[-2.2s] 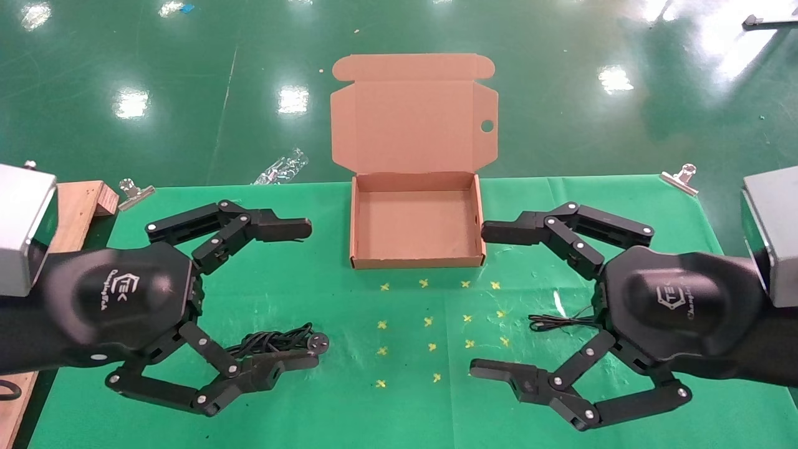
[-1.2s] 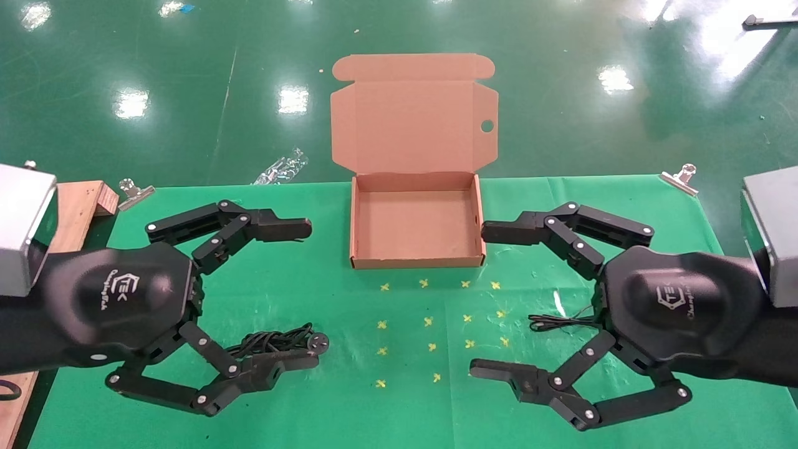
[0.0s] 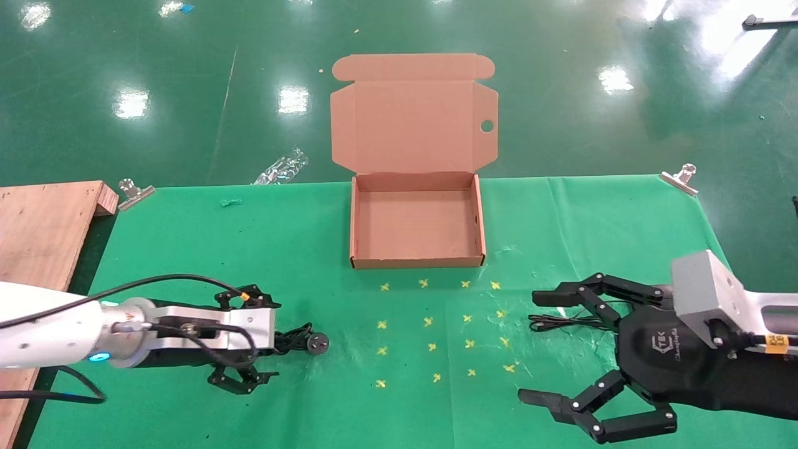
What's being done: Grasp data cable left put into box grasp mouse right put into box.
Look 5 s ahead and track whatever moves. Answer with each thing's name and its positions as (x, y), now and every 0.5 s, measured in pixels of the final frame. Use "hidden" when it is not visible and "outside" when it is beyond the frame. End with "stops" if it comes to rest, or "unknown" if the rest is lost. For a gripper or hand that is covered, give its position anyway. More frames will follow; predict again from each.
bundled black data cable: (272, 343) (272, 343) (272, 343) (272, 343) (272, 343) (272, 343) (272, 338) (272, 334) (276, 311) (284, 273) (415, 216)
black wired mouse: (626, 314) (626, 314) (626, 314) (626, 314) (626, 314) (626, 314) (626, 314) (627, 314) (631, 302) (638, 283) (614, 224)
robot's left gripper: (265, 344) (256, 346) (255, 339) (254, 339) (254, 339) (255, 339) (257, 339) (259, 339) (259, 339) (265, 290) (398, 225)
robot's right gripper: (563, 341) (573, 342) (598, 378) (603, 326) (598, 315) (599, 315) (596, 316) (593, 316) (593, 316) (602, 265) (634, 181)

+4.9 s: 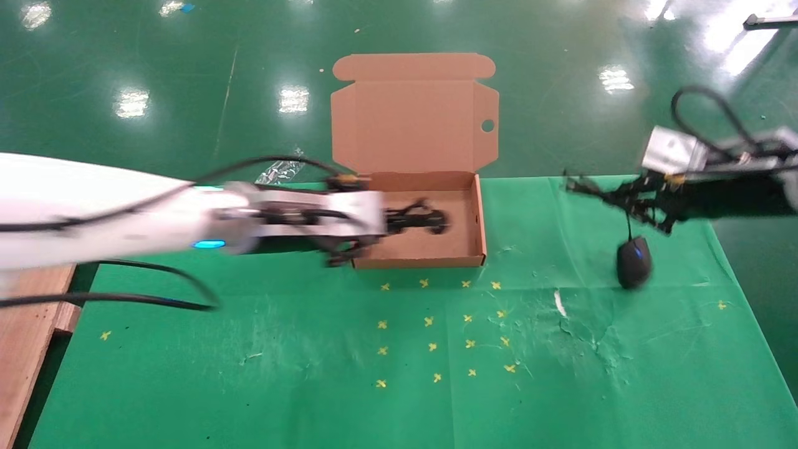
bundled black data cable: (387, 221) (433, 209) (420, 215) (415, 221) stops
black wired mouse: (628, 242) (624, 208) (612, 186) (550, 166) (461, 179) (388, 205) (414, 224) (412, 224) (410, 231) stops
robot's left gripper: (369, 231) (405, 212) (405, 214) (337, 173) (233, 137) stops
robot's right gripper: (628, 195) (658, 152) (652, 139) (590, 125) (456, 118) (412, 179) (461, 204) (456, 198) (456, 197) (455, 204) (467, 209)

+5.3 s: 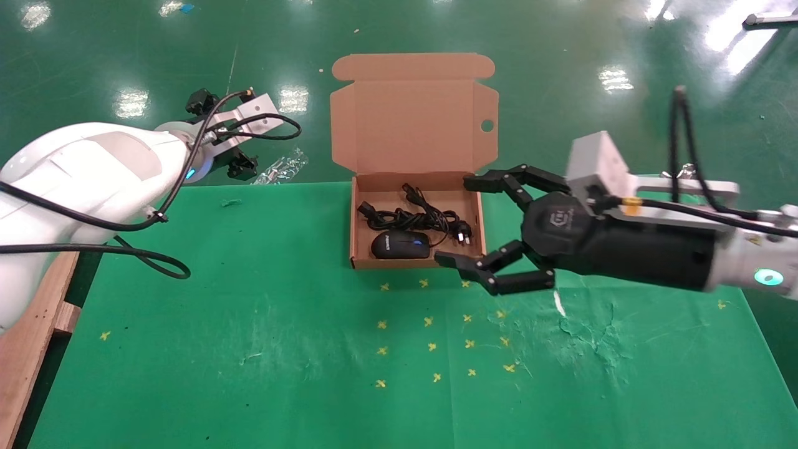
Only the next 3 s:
robot's left gripper: (231, 137) (236, 194) (269, 268) (305, 299) (308, 299) (256, 304) (271, 301)
robot's right gripper: (481, 218) (515, 263) (531, 292) stops

